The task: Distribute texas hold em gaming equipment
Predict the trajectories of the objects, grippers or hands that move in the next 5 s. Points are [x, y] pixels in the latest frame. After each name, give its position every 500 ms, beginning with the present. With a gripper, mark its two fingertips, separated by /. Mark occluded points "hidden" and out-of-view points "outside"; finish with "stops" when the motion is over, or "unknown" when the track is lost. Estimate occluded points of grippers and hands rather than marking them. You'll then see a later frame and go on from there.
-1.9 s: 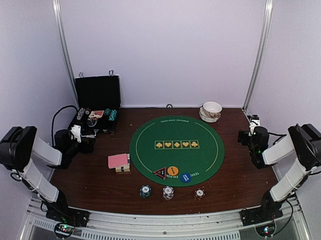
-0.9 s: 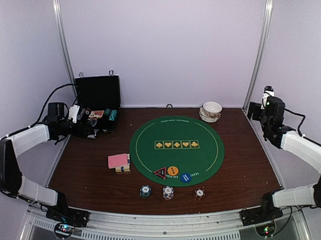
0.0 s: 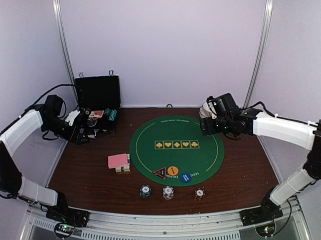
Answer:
black and red triangular all-in marker: [160, 173] [160, 173] hidden hidden hidden hidden [142, 154] [141, 151] stops
robot's right gripper: [200, 126]/[218, 122] [168, 159]/[181, 151] [156, 173]/[167, 166] [158, 179]/[167, 173] [156, 178]/[163, 173] [151, 169]/[157, 166] [143, 157]/[148, 154] [146, 159]/[159, 153] [165, 172]/[181, 164] [167, 177]/[180, 170] [169, 172]/[179, 168]

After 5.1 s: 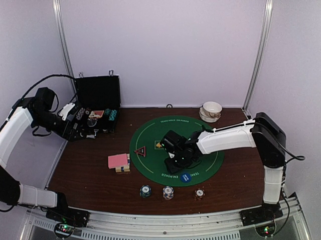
orange big blind button: hidden [174, 149] hidden hidden hidden hidden [175, 129] stops
robot's right gripper: [169, 170]/[178, 166] [171, 148]/[178, 145] [170, 136]/[177, 134] [167, 142]/[178, 138] [169, 141]/[179, 139] [173, 133]/[181, 131] [172, 129]/[183, 126] [171, 156]/[184, 149] [178, 181]/[191, 172] [179, 180]/[189, 173] [186, 176]/[195, 172]

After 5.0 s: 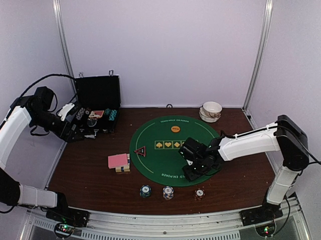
black and red poker chips: [200, 193] [200, 193] [200, 193] hidden hidden hidden hidden [194, 143] [187, 132] stops
robot's right gripper: [186, 176]/[195, 172] [189, 176]/[203, 169] [191, 182]/[207, 171] [193, 198]/[206, 187] [192, 198]/[203, 189] [194, 196]/[201, 190] [194, 192]/[201, 186] [189, 140]/[197, 138] [183, 131]/[190, 129] stops

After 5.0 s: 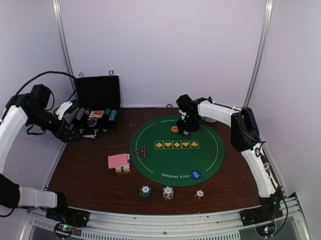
black and red poker chips: [200, 194] [200, 194] [200, 194] hidden hidden hidden hidden hidden hidden hidden [148, 164]
robot's right gripper: [181, 132]/[191, 130] [178, 133]/[192, 128] [189, 185]/[206, 174] [191, 198]/[205, 189] [194, 199]/[204, 192] [195, 196]/[202, 191] [186, 182]/[193, 176] [159, 170]/[165, 165] [151, 169]/[157, 165] [147, 167]/[153, 163] [143, 165]/[154, 159]

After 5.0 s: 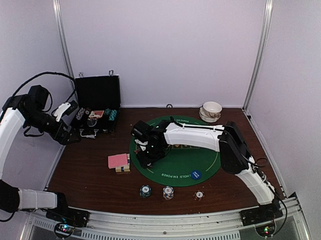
black and red poker chips: [199, 195] [199, 195] [199, 195] [199, 195] [199, 195] hidden hidden [207, 170] stops
robot's right gripper: [143, 165]/[154, 159] [161, 163]/[174, 155] [193, 190]/[208, 180] [189, 198]/[204, 189] [192, 199]/[202, 193] [196, 197]/[203, 193] [199, 179]/[206, 175] [203, 169]/[210, 166] [201, 171]/[213, 167] [177, 174]/[191, 163] [163, 196]/[175, 182]

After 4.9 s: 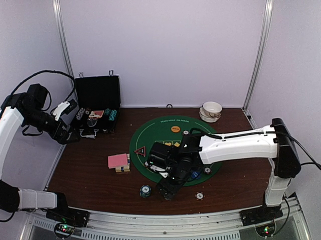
white and blue poker chips: hidden hidden hidden hidden hidden [175, 128] [184, 128] [195, 130] [196, 130] [194, 132] [194, 133]
robot's right gripper: [163, 195]/[176, 181] [162, 198]/[173, 185] [163, 197]/[171, 187] [165, 195]/[170, 188] [163, 186]/[169, 179] [168, 133]/[176, 130] [180, 128]/[187, 126] [195, 131]/[202, 129] [194, 129]/[200, 128] [190, 132]/[200, 131] [187, 115]/[199, 114]

